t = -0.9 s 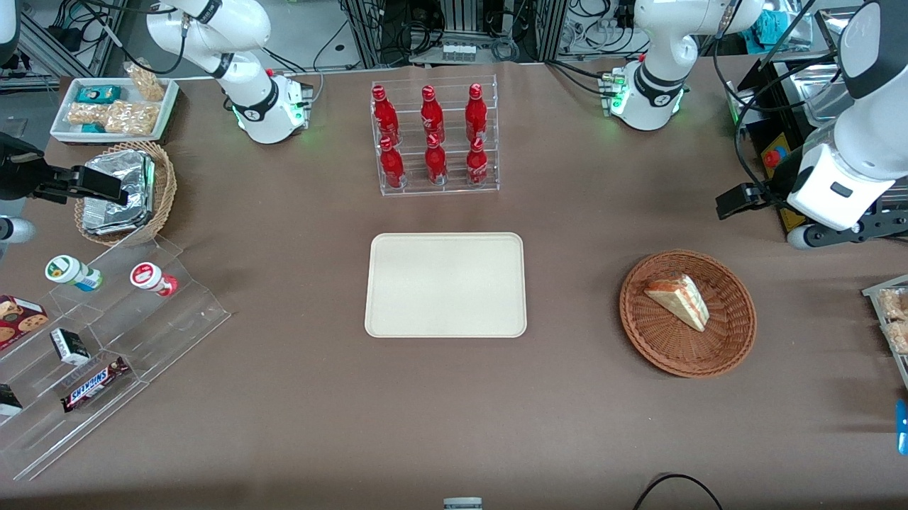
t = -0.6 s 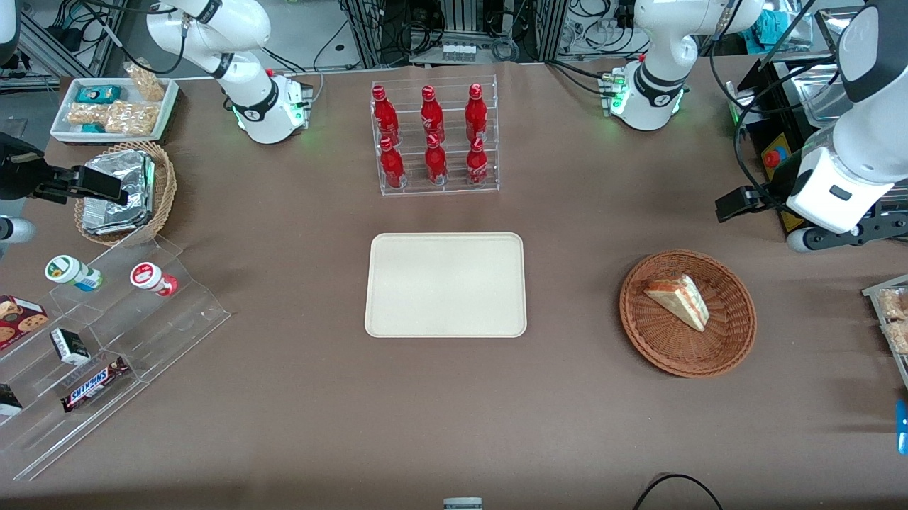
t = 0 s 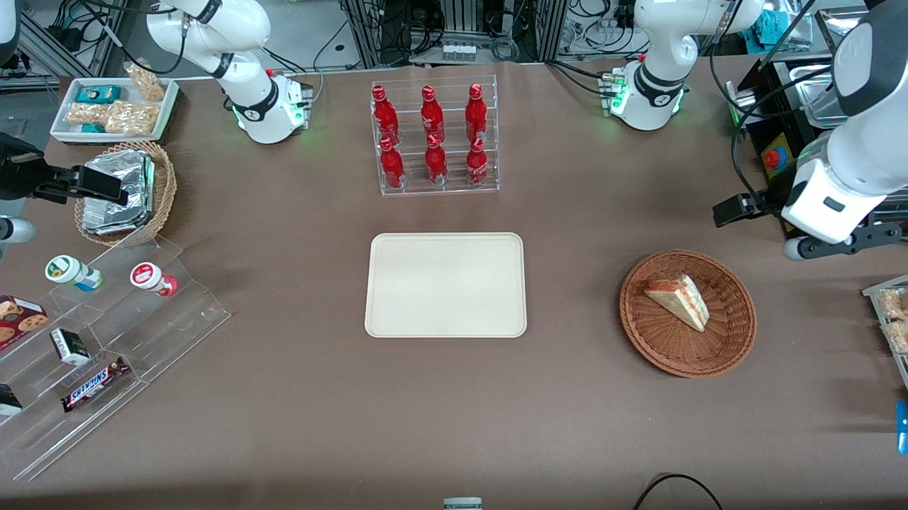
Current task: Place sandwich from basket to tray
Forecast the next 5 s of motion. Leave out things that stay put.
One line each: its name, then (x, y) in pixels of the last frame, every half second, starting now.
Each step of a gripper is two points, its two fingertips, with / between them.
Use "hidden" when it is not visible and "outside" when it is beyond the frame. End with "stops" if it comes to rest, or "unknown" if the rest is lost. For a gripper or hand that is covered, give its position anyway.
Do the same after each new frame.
triangular sandwich: (681, 300) (681, 300) (681, 300) (681, 300) (680, 303) (671, 306) (596, 291) (511, 274) (463, 281) (457, 286) (456, 286)
gripper: (719, 222)/(772, 211) (708, 274)/(753, 258) (682, 307)/(712, 284) (672, 308)/(698, 282) (670, 306)/(685, 287) (676, 305)/(681, 299) (620, 288)/(627, 285) (501, 245)/(509, 245) (462, 257)/(471, 257) (453, 264)/(466, 264) (441, 263)/(476, 264)

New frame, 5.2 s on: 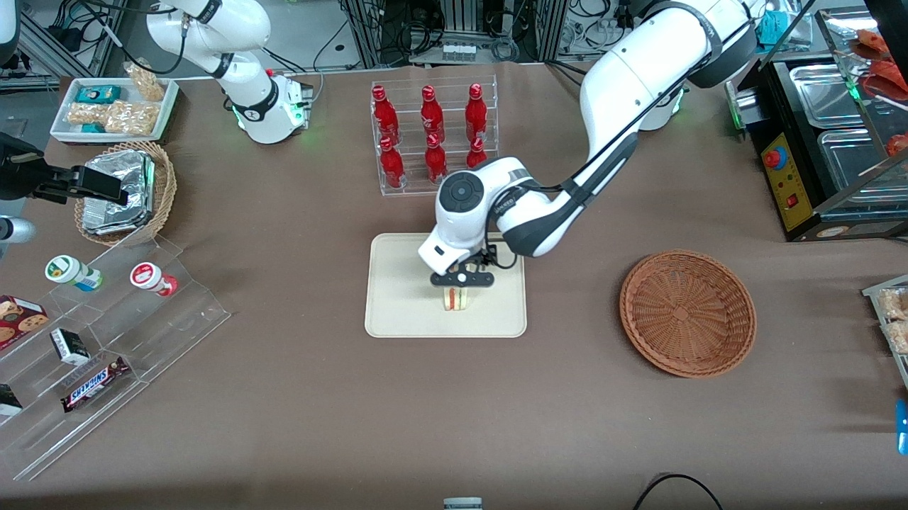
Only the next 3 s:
gripper: (444, 267)/(482, 267) (512, 285)/(555, 275) (610, 251)/(659, 240) (701, 219)/(755, 205) (734, 196)/(793, 183) (744, 180)/(804, 163) (739, 160)/(795, 143)

